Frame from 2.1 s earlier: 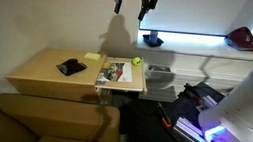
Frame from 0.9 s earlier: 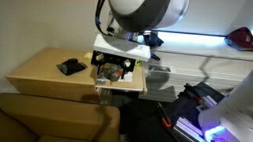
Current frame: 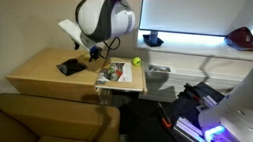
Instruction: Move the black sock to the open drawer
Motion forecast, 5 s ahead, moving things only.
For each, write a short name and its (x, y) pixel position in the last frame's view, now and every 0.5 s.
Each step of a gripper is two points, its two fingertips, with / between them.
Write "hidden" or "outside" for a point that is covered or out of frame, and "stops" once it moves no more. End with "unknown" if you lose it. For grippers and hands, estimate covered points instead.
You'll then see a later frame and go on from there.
gripper: (90, 60)/(77, 49) (89, 63)/(78, 53) (111, 74)/(100, 63) (106, 56)/(95, 40) (107, 56)/(96, 39) (107, 62)/(97, 46) (110, 68)/(101, 54) (106, 65)/(97, 51) (100, 64)/(92, 48) stops

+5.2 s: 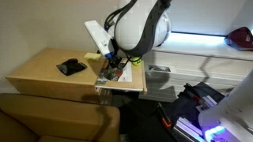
gripper: (107, 67)/(99, 53) (87, 57)/(78, 44) (79, 59)/(71, 45) (92, 73)/(85, 62) (86, 67)/(79, 56) (90, 69)/(83, 59) (76, 78)/(69, 68) (76, 79)/(69, 68) (74, 72)/(68, 59) (76, 70)/(71, 58) (74, 72)/(68, 60)

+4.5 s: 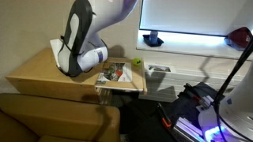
gripper: (76, 70)/(71, 58) (73, 72)/(68, 59) (71, 70)/(66, 59) (72, 68)/(70, 64) (74, 66)/(74, 66) (80, 69)/(80, 69) (79, 67)/(79, 62) (77, 71)/(76, 61) (71, 72)/(71, 61) (69, 72)/(69, 65) (60, 73)/(60, 72)

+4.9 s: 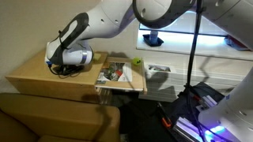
black sock: (70, 68) (74, 63) (78, 59) (81, 54) (70, 52) (77, 47) (83, 48) (89, 53) (91, 64) (99, 69) (105, 68)
yellow sponge: (92, 56) (94, 57) (95, 57) (96, 58) (96, 58) (96, 58) (96, 58) (96, 58) (98, 58) (101, 58) hidden
gripper: (61, 74)/(61, 71) (69, 68)/(69, 67) (76, 61)/(76, 61) (78, 57)/(78, 57) (66, 48)/(66, 48) (73, 47)/(73, 47) (76, 46)/(76, 46) (86, 54)/(87, 54) (89, 71)/(89, 71) (100, 74)/(100, 74) (101, 75)/(102, 75)

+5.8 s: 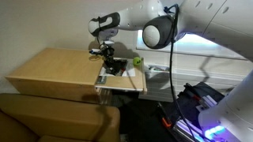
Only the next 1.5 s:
gripper: (113, 73)/(114, 73) (107, 72)/(108, 72) (109, 75)/(111, 75) (98, 75)/(103, 74)

